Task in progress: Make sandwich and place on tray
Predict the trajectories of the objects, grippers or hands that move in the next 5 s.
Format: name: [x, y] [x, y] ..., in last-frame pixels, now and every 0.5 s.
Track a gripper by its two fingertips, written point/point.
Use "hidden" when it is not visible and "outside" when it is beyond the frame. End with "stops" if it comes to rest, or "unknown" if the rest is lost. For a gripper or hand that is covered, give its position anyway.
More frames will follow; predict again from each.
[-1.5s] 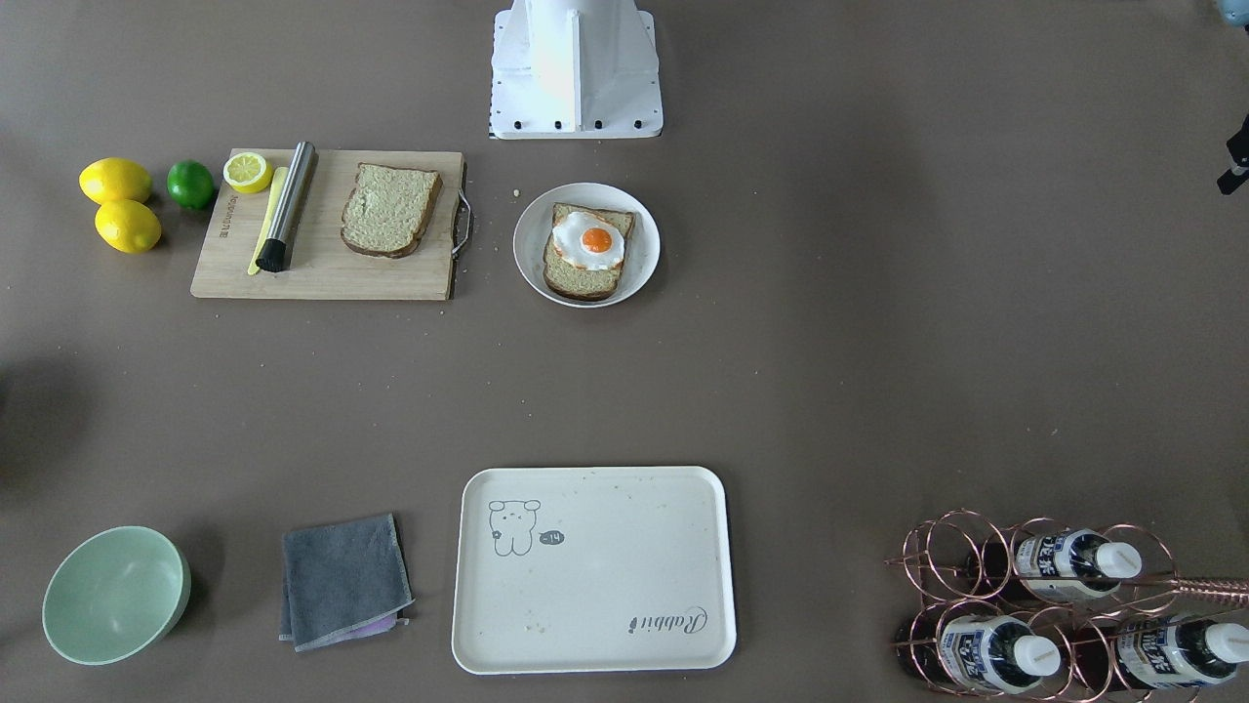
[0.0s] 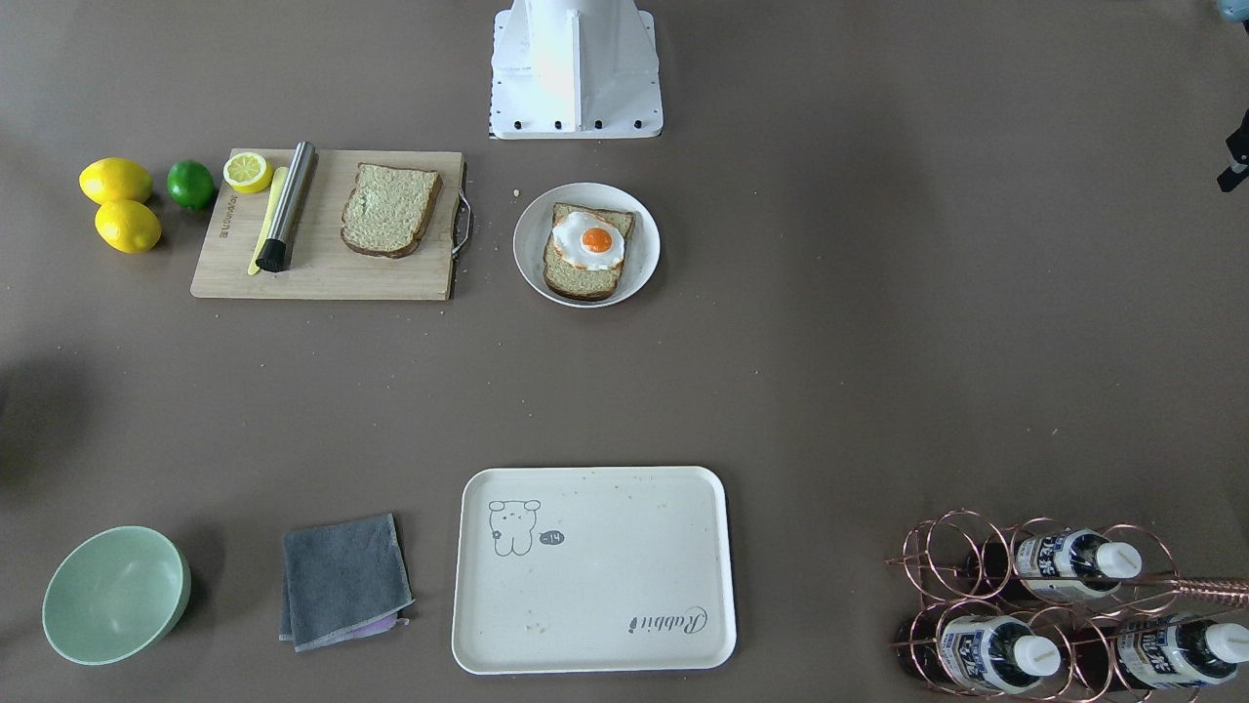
plain bread slice: [390, 209] [390, 209] [390, 209] [390, 209] [390, 209] [390, 209] [396, 208] [407, 207] [448, 207] [528, 208] [587, 214]
robot's left gripper: outside/[1212, 177] outside/[1212, 180] outside/[1215, 185] outside/[1216, 186] outside/[1215, 188] outside/[1215, 189] outside/[1199, 195] outside/[1177, 201] stops
robot's right gripper: outside outside [116, 226]/[44, 236] [272, 223]/[210, 228] [368, 215]/[312, 217] [382, 216]/[331, 219] [380, 217]/[341, 219] [362, 217]/[357, 218] [418, 206]/[413, 207] [507, 198]/[503, 199] [563, 226]/[559, 227]

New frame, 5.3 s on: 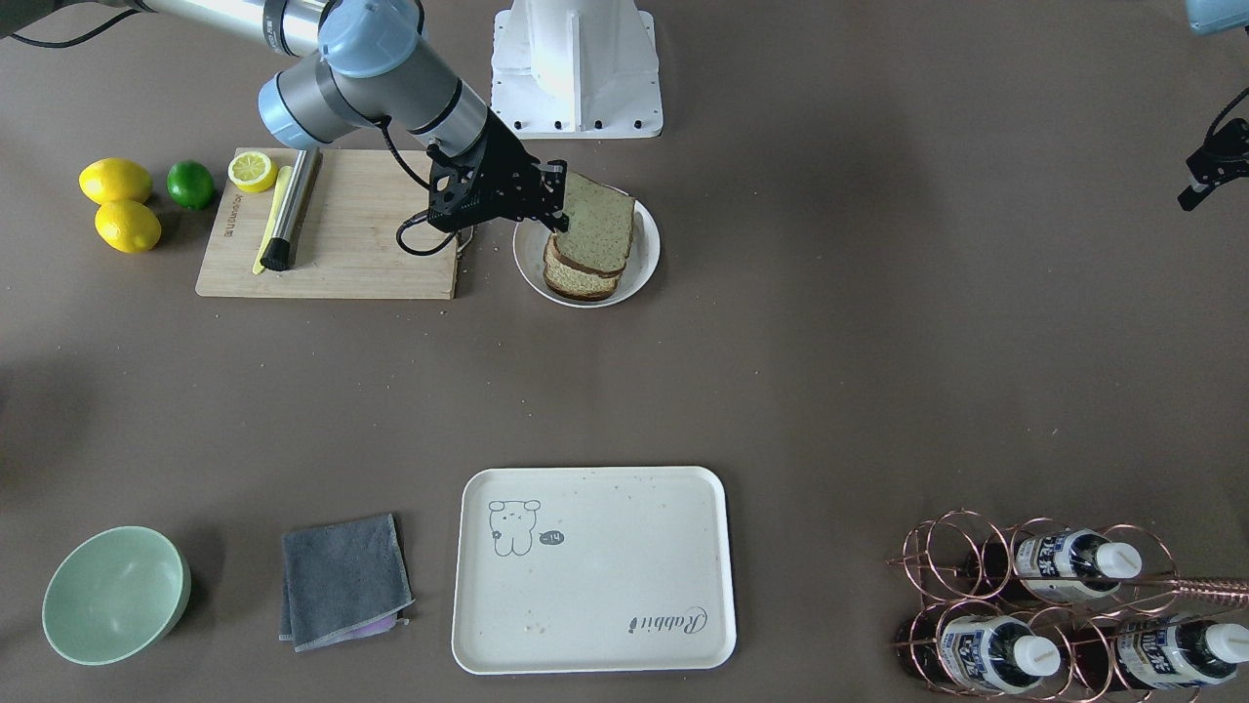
plain bread slice: [593, 225] [599, 242] [595, 244] [592, 245] [589, 246] [589, 246] [589, 246] [585, 245] [581, 244] [579, 282] [580, 392]
round white plate: [586, 244] [586, 244] [586, 244] [586, 244] [586, 244] [586, 244] [585, 245] [583, 247] [581, 249] [580, 289] [583, 398]
egg-topped bread slice: [587, 252] [587, 252] [587, 252] [587, 252] [587, 252] [587, 252] [587, 252] [584, 254] [581, 255] [580, 295] [580, 348]
robot's left gripper: [1246, 201]/[1174, 195] [1231, 202]/[1161, 195] [1045, 228]/[987, 219] [825, 222]/[768, 210] [705, 229]/[657, 219] [685, 239]/[647, 232] [668, 236]/[637, 229] [656, 233]/[637, 229] [646, 236]/[645, 236] [656, 295]/[654, 295] [666, 424]/[664, 424]
robot's right gripper: [562, 239]/[558, 240] [568, 248]/[548, 252] [545, 241]/[490, 253] [428, 280]/[370, 288] [346, 288]/[288, 296] [331, 290]/[273, 297] [328, 295]/[270, 301] [325, 298]/[267, 303] [326, 296]/[268, 302] [325, 295]/[267, 301] [299, 281]/[241, 289]

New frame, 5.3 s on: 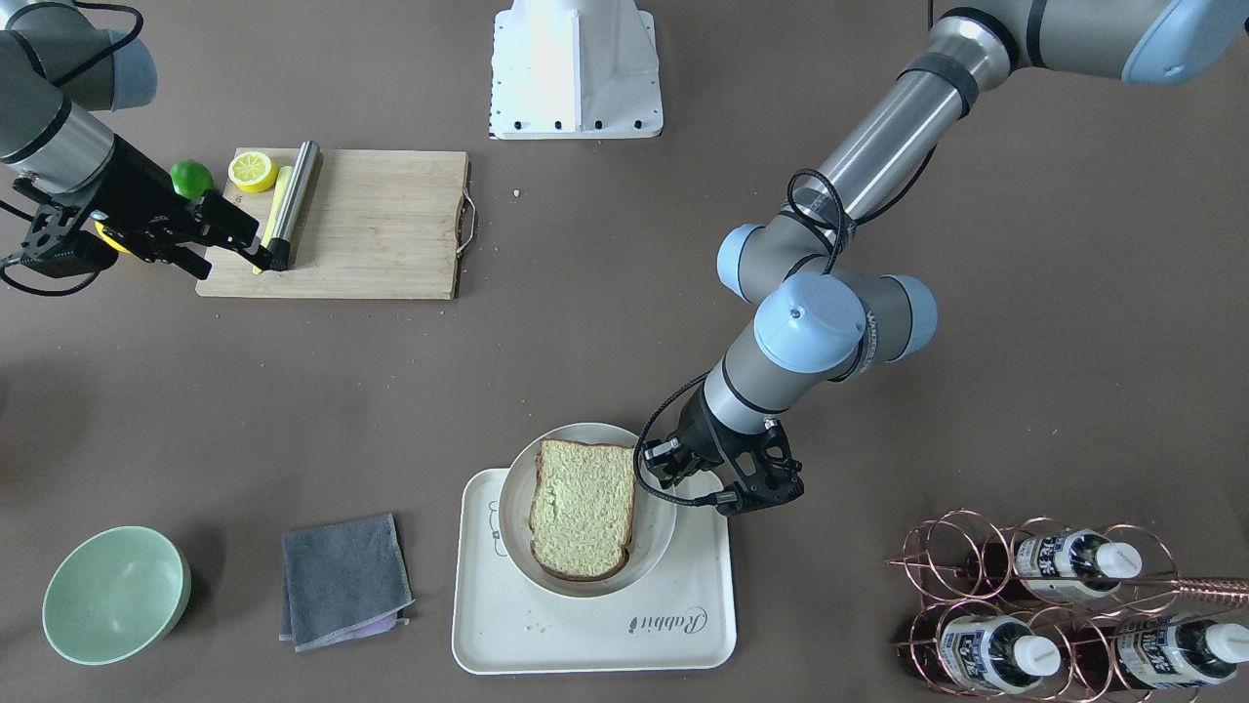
plain bread slice: [584, 508] [586, 535] [587, 551] stops
round white plate: [587, 510] [590, 535] [592, 550] stops
robot's left gripper: [667, 472]/[665, 472] [669, 498]/[667, 499] [676, 506]/[664, 509] [708, 449]/[658, 457] [769, 346]/[723, 345] [868, 265]/[823, 253] [991, 267]/[938, 245] [1136, 273]/[1071, 249] outside/[1189, 243] outside outside
robot's right gripper: [270, 264]/[211, 273] [249, 256]/[190, 264] [251, 252]/[192, 262] [247, 251]/[188, 261] [168, 249]/[107, 259] [46, 237]/outside outside outside outside outside outside

